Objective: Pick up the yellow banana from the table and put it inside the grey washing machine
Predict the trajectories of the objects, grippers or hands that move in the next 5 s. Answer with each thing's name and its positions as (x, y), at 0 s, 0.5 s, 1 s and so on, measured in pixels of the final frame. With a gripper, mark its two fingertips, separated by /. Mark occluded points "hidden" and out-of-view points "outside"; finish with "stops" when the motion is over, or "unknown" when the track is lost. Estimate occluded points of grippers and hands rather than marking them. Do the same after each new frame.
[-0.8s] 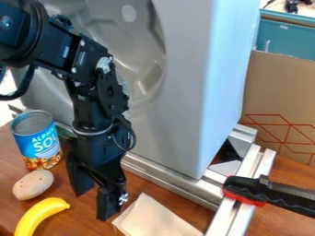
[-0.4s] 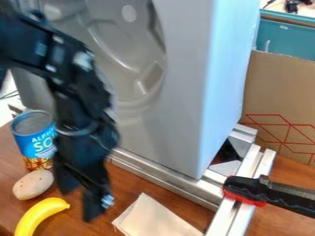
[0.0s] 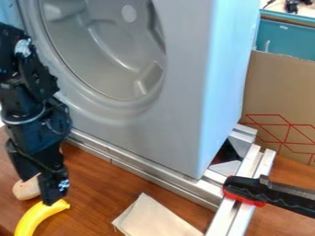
yellow banana: (38, 213) (38, 213) (38, 213) (38, 213) (38, 213) (42, 208) (58, 175) (74, 131) (82, 106) (90, 81) (101, 68)
black robot gripper: (30, 178)/(50, 202) (27, 193)/(47, 213) (19, 202)/(39, 220) (17, 211)/(37, 229) (21, 223)/(42, 234) (25, 217)/(41, 229) (44, 186)/(60, 196) (62, 144)/(78, 151) (71, 120)/(87, 125) (79, 95)/(96, 99) (91, 82)/(108, 84)

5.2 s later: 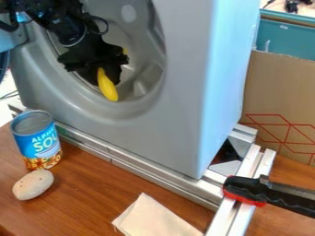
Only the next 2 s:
yellow banana: (108, 70) (113, 74) (117, 82) stops
black robot gripper: (97, 84)/(114, 84) (101, 88)/(120, 85) (97, 91)/(124, 83) (74, 91)/(105, 83) (31, 105)/(64, 103)

